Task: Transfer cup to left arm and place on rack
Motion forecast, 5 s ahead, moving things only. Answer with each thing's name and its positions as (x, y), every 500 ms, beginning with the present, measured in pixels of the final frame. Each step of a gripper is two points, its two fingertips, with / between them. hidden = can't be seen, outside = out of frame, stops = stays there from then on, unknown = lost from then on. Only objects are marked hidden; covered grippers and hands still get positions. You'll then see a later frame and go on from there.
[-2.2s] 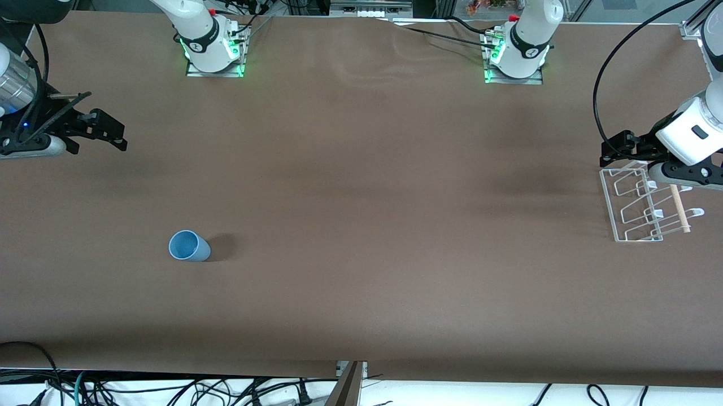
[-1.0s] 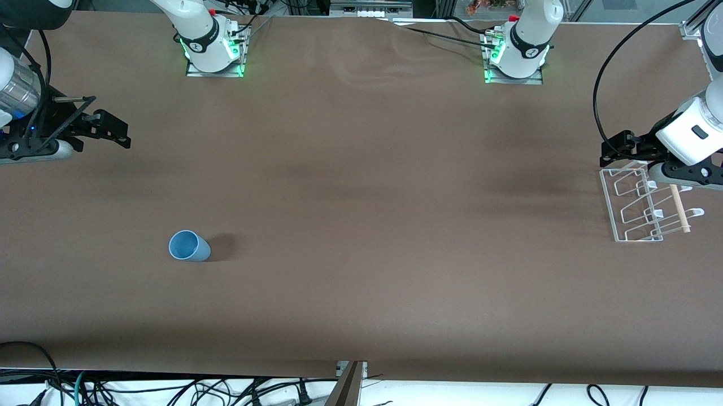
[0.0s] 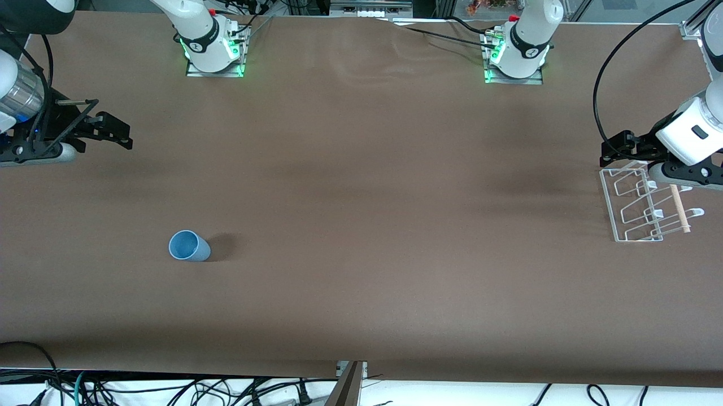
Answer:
blue cup: (190, 246) (190, 246) (190, 246) (190, 246) (190, 246) (190, 246) (190, 246) (190, 246) (189, 247) (197, 246) (220, 241)
robot's right gripper: (86, 149)/(129, 146) (87, 150)/(130, 147) (89, 151)/(131, 148) (109, 181)/(147, 176) (130, 224)/(163, 219) (135, 237)/(168, 232) (151, 250)/(184, 248) (161, 252)/(185, 250) (177, 251)/(178, 251) (177, 251)/(179, 251) (206, 244)/(208, 244)

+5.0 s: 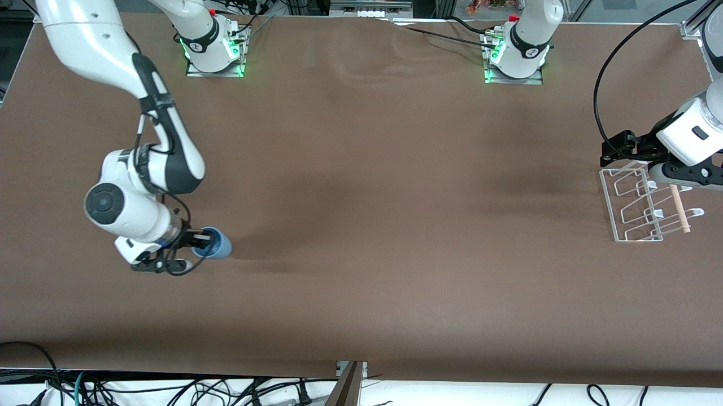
blue cup: (211, 244) (298, 219) (385, 177) (432, 150) (437, 150) (435, 154) (439, 157) (466, 158) (512, 159) (565, 163) (634, 175)
robot's left gripper: (602, 163)/(646, 169) (579, 152)/(618, 163) (534, 146)/(556, 173) (494, 138)/(496, 178) (471, 138)/(466, 178) (437, 142)/(432, 179) (434, 145)/(429, 175) (454, 145)/(449, 175) (496, 150)/(491, 179) (578, 149)/(577, 179) (623, 160)/(635, 189)
robot's right gripper: (200, 245)/(202, 245) (285, 218)/(287, 218) (373, 173)/(375, 174) (429, 145)/(430, 146) (428, 149)/(429, 149) (425, 152)/(427, 153) (425, 153)/(427, 154) (405, 151)/(422, 160) (273, 129)/(303, 145) (130, 130)/(165, 138) (115, 148)/(154, 153)

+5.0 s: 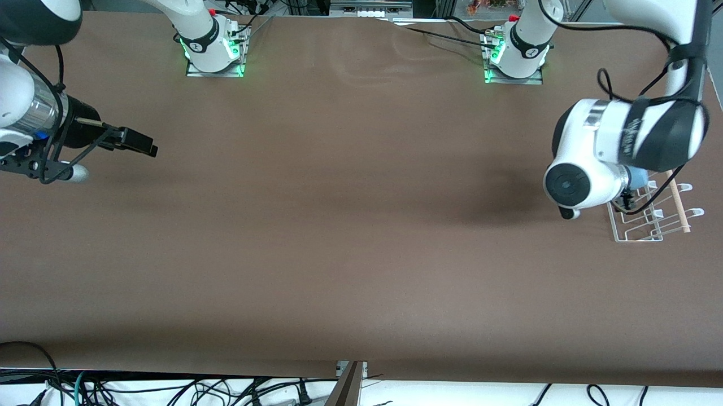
blue cup: (634, 175) hidden (681, 163) (676, 164) (676, 167) (677, 169) hidden hidden hidden hidden (636, 195)
robot's left gripper: (619, 162)/(629, 191) (662, 158)/(680, 183) (678, 154)/(695, 177) (674, 153)/(689, 176) (674, 159)/(689, 181) (670, 159)/(690, 186) (671, 162)/(696, 187) (628, 155)/(668, 171) (571, 162)/(613, 177) (567, 178)/(609, 191) (619, 163)/(666, 169)
robot's right gripper: (115, 145)/(154, 151) (115, 148)/(155, 147) (106, 145)/(148, 143) (100, 144)/(142, 142) stops

